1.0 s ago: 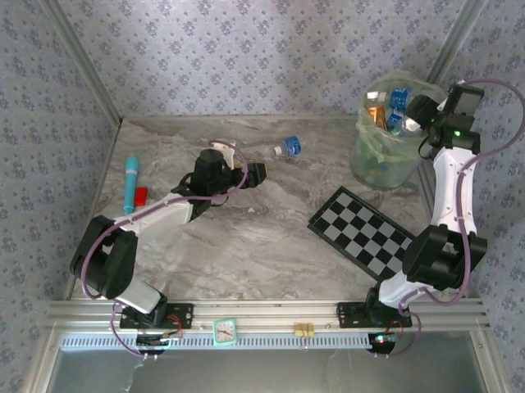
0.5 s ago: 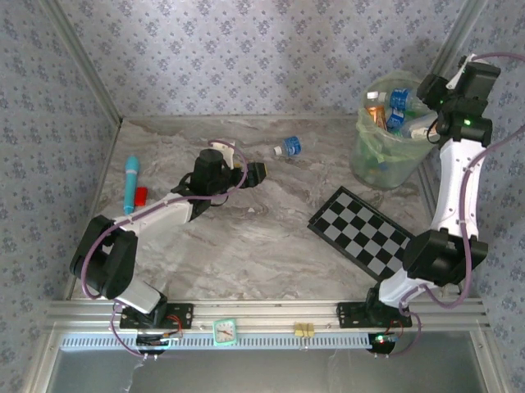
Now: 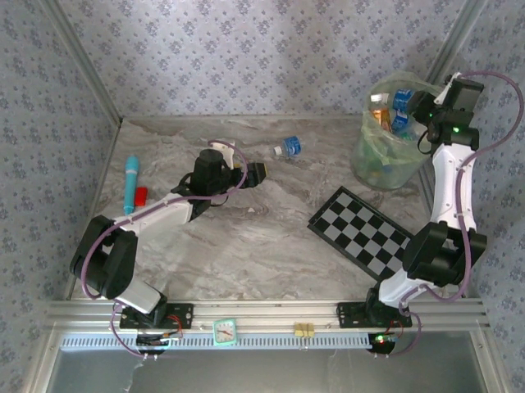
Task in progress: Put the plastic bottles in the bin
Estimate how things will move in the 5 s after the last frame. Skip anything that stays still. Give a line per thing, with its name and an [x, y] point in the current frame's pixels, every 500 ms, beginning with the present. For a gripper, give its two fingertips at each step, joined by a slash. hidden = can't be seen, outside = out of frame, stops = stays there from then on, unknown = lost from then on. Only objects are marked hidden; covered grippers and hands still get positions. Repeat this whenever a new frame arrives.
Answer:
clear bottle with blue label: [295, 145] hidden hidden hidden hidden [295, 145] [292, 135] [289, 124] [341, 106] [388, 100] [401, 110]
robot's left gripper: [240, 167]/[263, 167] [226, 166]/[248, 161] [204, 170]/[225, 160] [199, 171]/[221, 159] [195, 177]/[217, 165] stops
robot's right gripper: [416, 100]/[430, 109] [375, 94]/[395, 100] [286, 134]/[314, 139] [264, 142]/[290, 147] [275, 147]/[299, 156] [288, 139]/[309, 153] [291, 144]/[304, 155] [277, 132]/[291, 136] [323, 84]/[340, 84] [390, 107]/[409, 108] [388, 112]/[421, 115]

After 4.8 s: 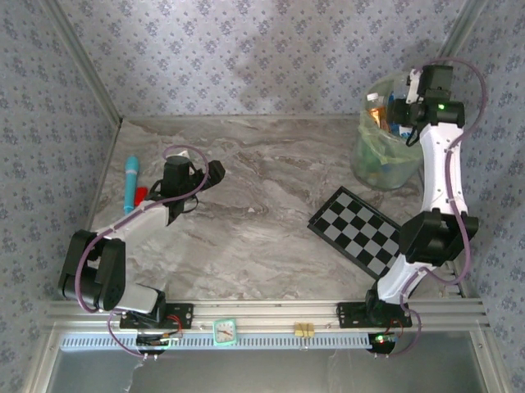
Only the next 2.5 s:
robot's left gripper: [197, 179]/[219, 167] [197, 179]/[219, 167] [181, 177]/[205, 165] [145, 183]/[174, 172] [140, 185]/[168, 179] [140, 193]/[167, 188]
robot's right gripper: [395, 113]/[415, 115] [393, 104]/[429, 108] [319, 147]/[349, 139] [318, 201]/[344, 190] [338, 192]/[366, 187] [347, 189]/[375, 189]

